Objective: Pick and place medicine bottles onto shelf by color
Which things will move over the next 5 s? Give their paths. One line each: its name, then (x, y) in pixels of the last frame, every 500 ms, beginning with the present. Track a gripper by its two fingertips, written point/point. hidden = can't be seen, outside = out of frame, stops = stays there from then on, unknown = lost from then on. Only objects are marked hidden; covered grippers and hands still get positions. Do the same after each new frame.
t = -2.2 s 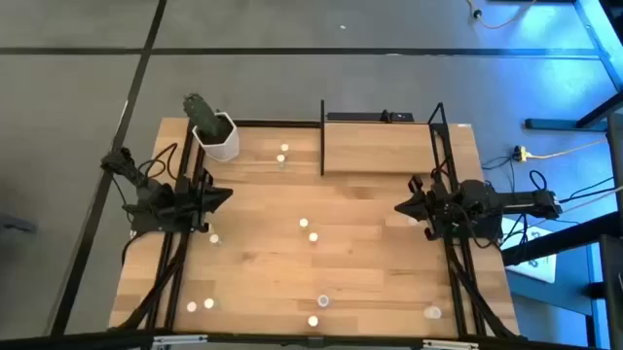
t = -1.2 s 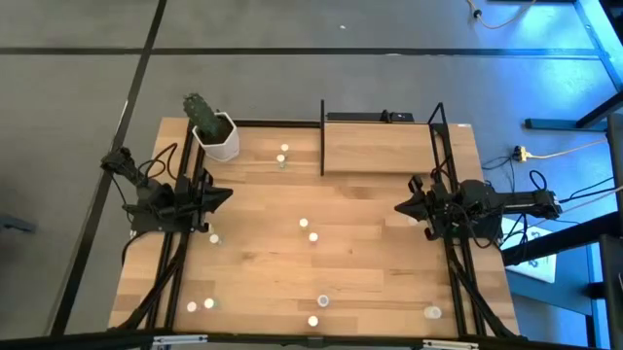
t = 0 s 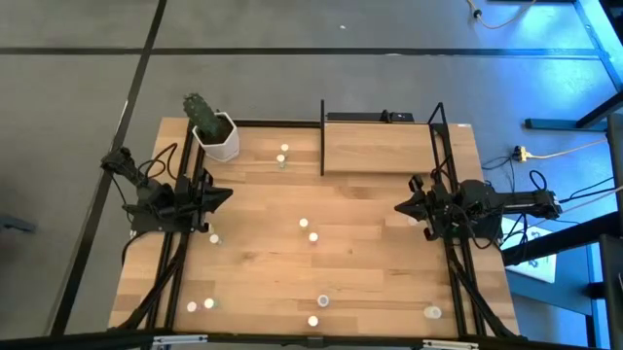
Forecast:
robot's left gripper: (233, 193)/(233, 193) (229, 189)/(229, 190) (231, 185)/(231, 186) (252, 203)/(252, 204) (247, 207)/(248, 208) (249, 218)/(249, 219) (272, 221)/(273, 221) (279, 219)/(279, 220) (279, 215)/(283, 222) (298, 218)/(299, 234) (304, 213)/(304, 229)

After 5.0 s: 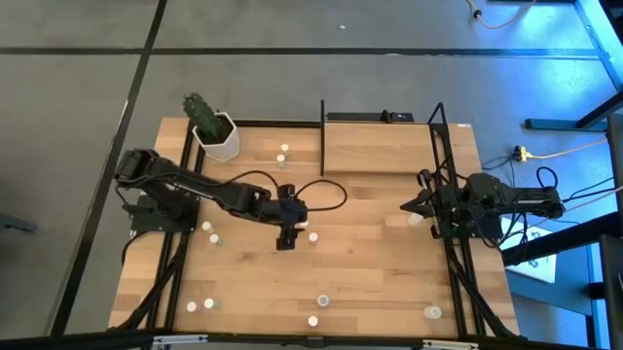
white-capped yellow medicine bottle: (304, 225) hidden hidden hidden hidden hidden hidden hidden (319, 167) (336, 162) (351, 181)
robot's left gripper: (304, 213)/(304, 229) (303, 216)/(302, 231) (303, 216)/(303, 232) (305, 217)/(305, 232) (305, 218)/(306, 230) (305, 221)/(306, 227) (303, 214)/(304, 219) (303, 197)/(304, 203) (318, 166)/(320, 172) (338, 155)/(340, 162) (354, 178)/(355, 185)
robot's right gripper: (400, 208)/(400, 207) (400, 208)/(400, 207) (400, 208)/(400, 207) (400, 208)/(400, 207) (400, 208)/(400, 207) (400, 208)/(400, 207) (400, 208)/(400, 207) (400, 208)/(400, 207) (400, 208)/(400, 207) (407, 196)/(407, 195) (405, 188)/(405, 188)

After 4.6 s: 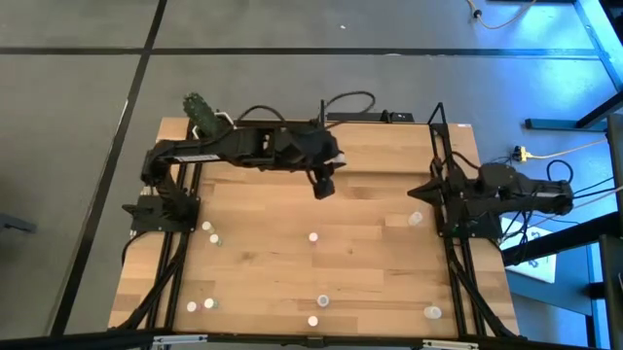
white-capped yellow medicine bottle: (340, 160) (353, 187) hidden hidden hidden hidden hidden hidden hidden hidden hidden
robot's left gripper: (343, 158)/(345, 166) (355, 184)/(356, 190) (355, 199)/(356, 206) (356, 200)/(357, 205) (358, 204)/(359, 209) (358, 202)/(359, 207) (355, 198)/(356, 204) (350, 195)/(352, 200) (351, 200)/(352, 205) (349, 197)/(352, 207) (349, 194)/(353, 206)

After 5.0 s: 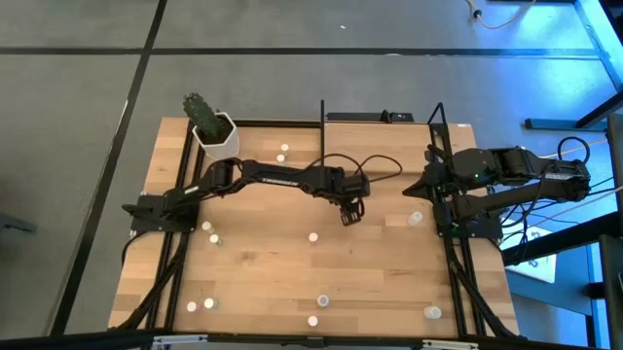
robot's left gripper: (349, 194)/(353, 206) (347, 184)/(352, 196) (335, 176)/(340, 189) (314, 181)/(321, 194) (296, 181)/(305, 193) (282, 176)/(292, 189) stops
robot's right gripper: (403, 194)/(403, 193) (403, 194)/(403, 193) (402, 194)/(402, 193) (399, 191)/(399, 191) (390, 190)/(390, 189) (379, 195)/(379, 194) (376, 200)/(374, 187) (365, 210)/(361, 194) (355, 211)/(352, 197) stops

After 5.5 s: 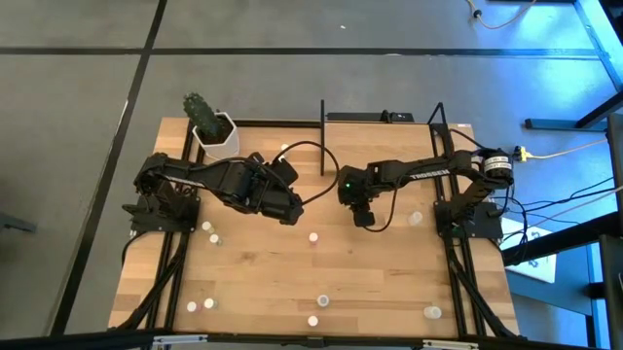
robot's right gripper: (350, 208)/(349, 202) (354, 200)/(353, 193) (376, 160)/(380, 155) (393, 139)/(399, 135) (398, 138)/(403, 134) (405, 131)/(410, 128) (404, 135)/(408, 130) (402, 136)/(407, 131) (402, 138)/(408, 130) (405, 137)/(412, 129) (406, 136)/(414, 128)

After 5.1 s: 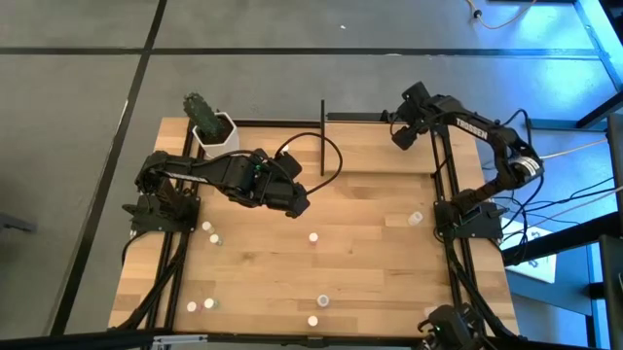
robot's left gripper: (286, 171)/(297, 183) (286, 172)/(297, 183) (286, 184)/(296, 196) (295, 207)/(303, 221) (303, 228)/(307, 241) (309, 231)/(311, 244) (310, 231)/(312, 244) (312, 234)/(315, 246) (314, 232)/(316, 245) (314, 232)/(315, 243) (314, 233)/(315, 239)
robot's right gripper: (407, 134)/(415, 126) (408, 128)/(417, 120) (400, 155)/(402, 141) (409, 178)/(406, 162) (408, 187)/(403, 171) stops

